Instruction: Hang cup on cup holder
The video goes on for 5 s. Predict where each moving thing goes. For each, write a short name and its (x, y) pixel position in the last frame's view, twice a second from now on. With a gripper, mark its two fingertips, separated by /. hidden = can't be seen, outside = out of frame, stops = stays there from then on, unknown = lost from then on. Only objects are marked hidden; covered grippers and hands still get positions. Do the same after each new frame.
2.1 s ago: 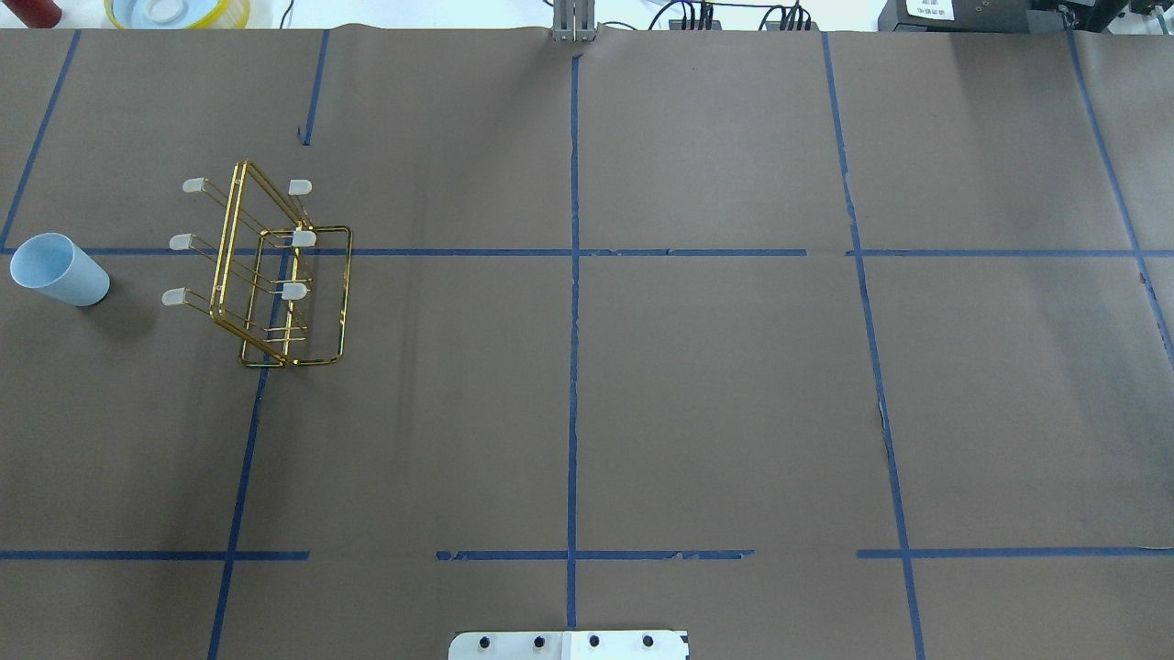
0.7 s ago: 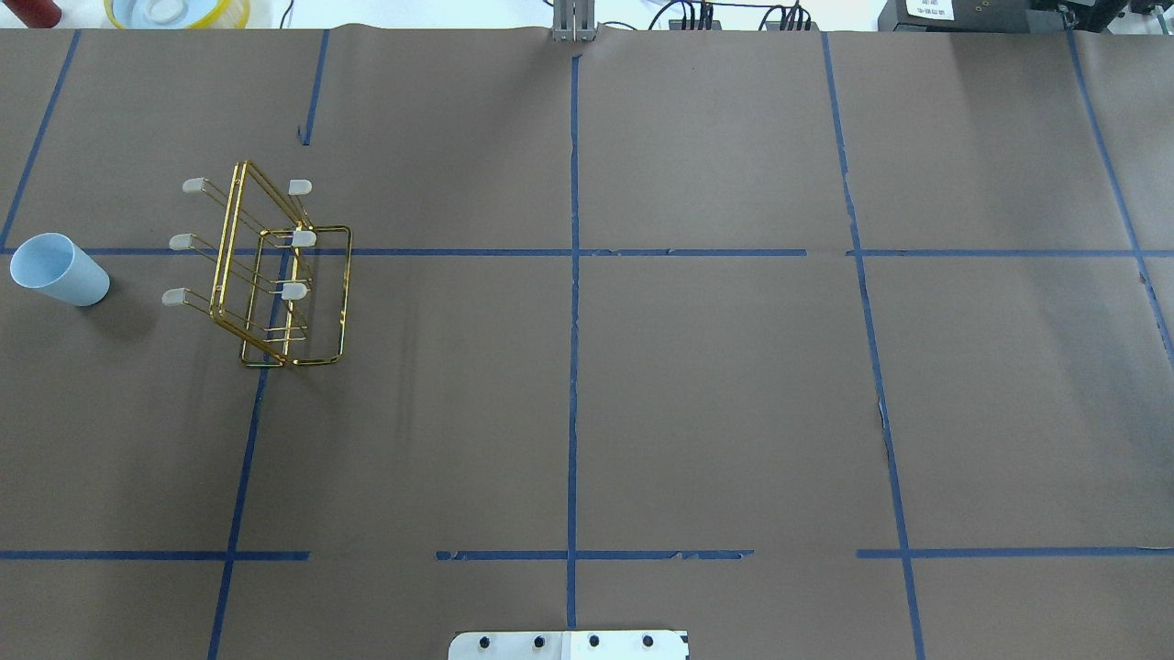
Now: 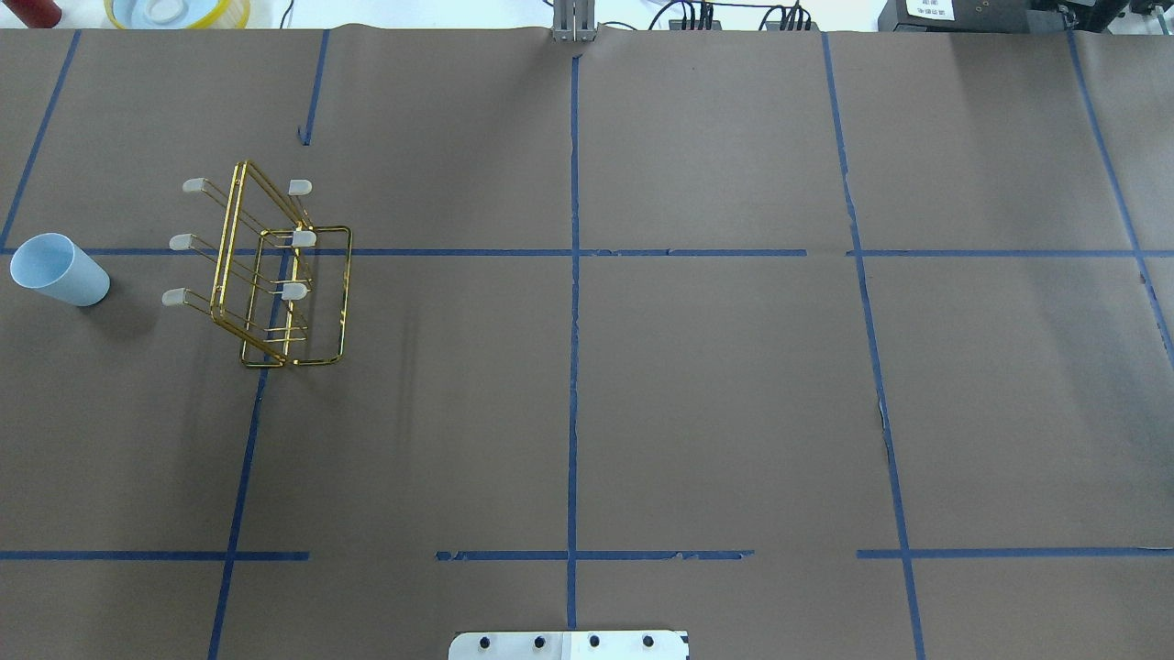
robot's left gripper: outside outside outside/(43, 287) outside/(66, 308) (13, 322)/(82, 297) (8, 299)/(78, 275) (20, 288)/(90, 265) (33, 288)/(101, 265) (43, 296)/(111, 275) (36, 294)/(104, 272) (32, 282)/(100, 259)

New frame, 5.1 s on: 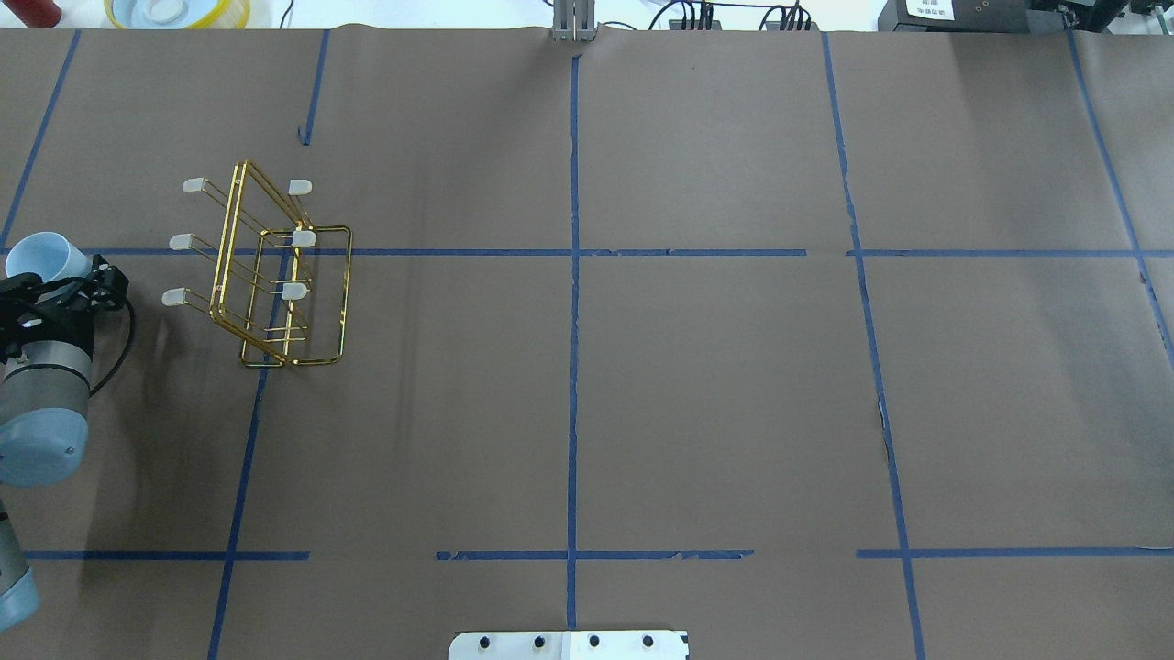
light blue cup: (53, 268) (49, 268) (38, 250) hidden hidden hidden hidden (7, 194) (11, 201) (14, 212) (26, 227)
robot's left gripper: (33, 280)/(101, 256) (23, 276)/(91, 252) (28, 263)/(84, 243) (4, 200)/(56, 184) outside outside outside outside (35, 203)/outside (62, 219)/outside (64, 216)/outside

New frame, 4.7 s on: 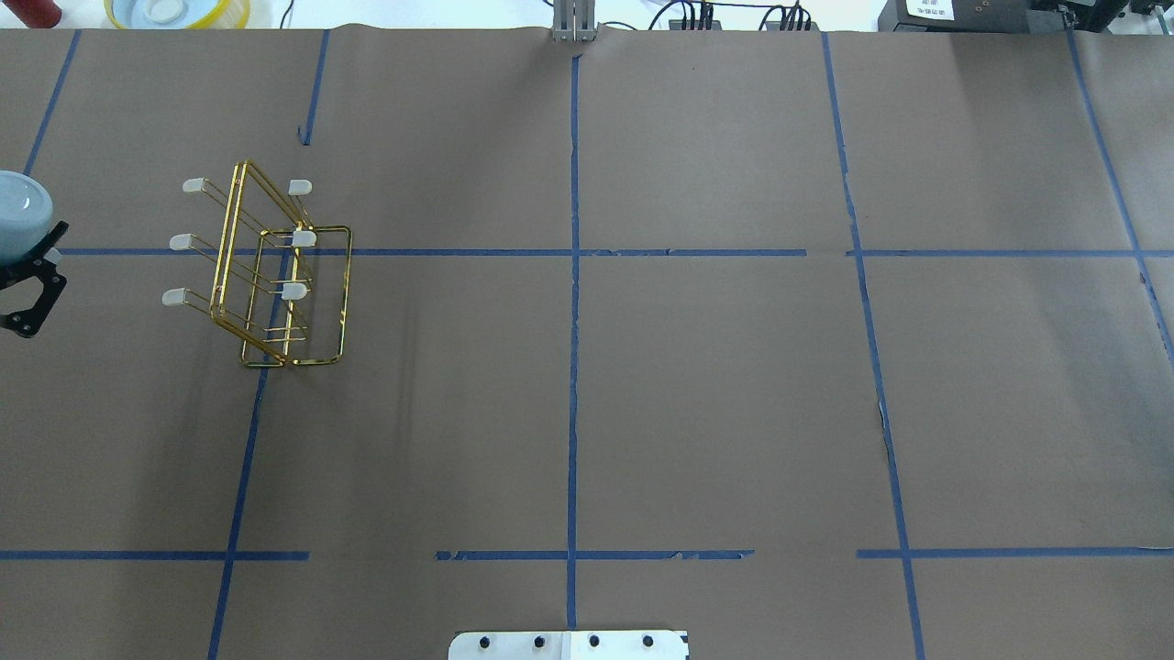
light blue cup: (15, 216) (35, 234) (60, 247) (96, 252) (131, 263) (141, 271) (147, 276) (152, 279) (150, 279) (190, 307) (196, 312)
robot's left gripper: (62, 217)/outside (76, 223)/outside (98, 231)/(27, 215) (138, 230)/(72, 221) (175, 245)/(112, 237) (184, 255)/(122, 247) (189, 257)/(127, 248) (195, 260)/(133, 250) (193, 261)/(132, 252) (201, 267)/(119, 255) (202, 262)/(117, 249)

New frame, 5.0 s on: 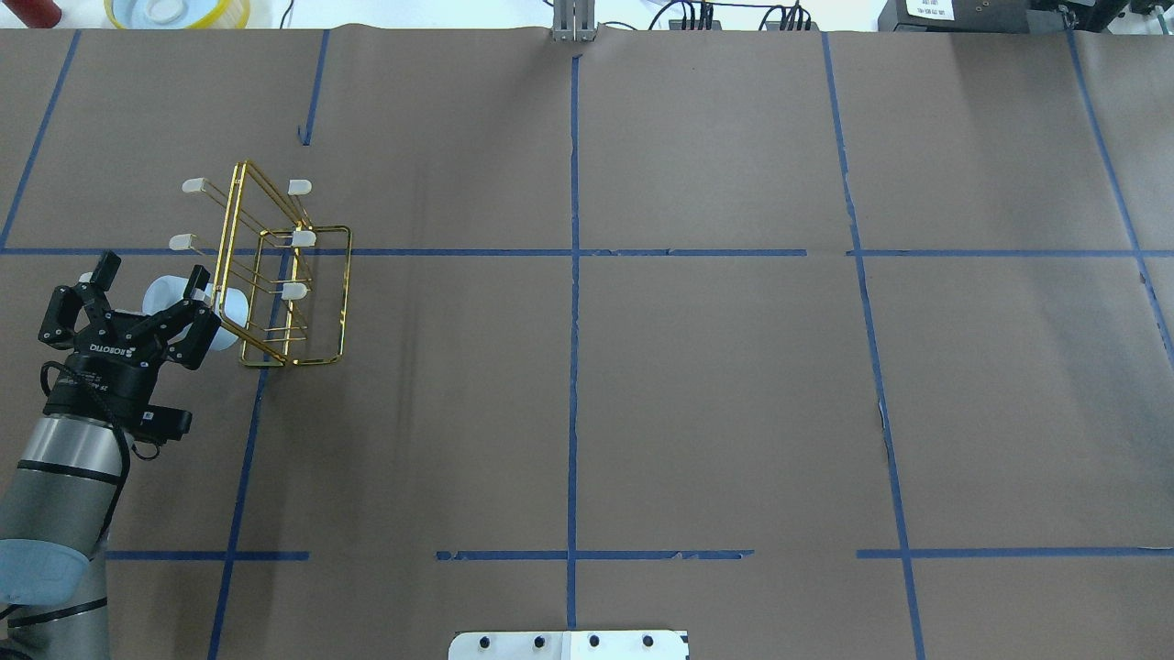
robot's left gripper: (202, 263)/(117, 249) (192, 242)/(97, 215) (173, 204)/(74, 145) (126, 159)/(41, 79) (41, 123)/outside outside outside outside outside outside outside

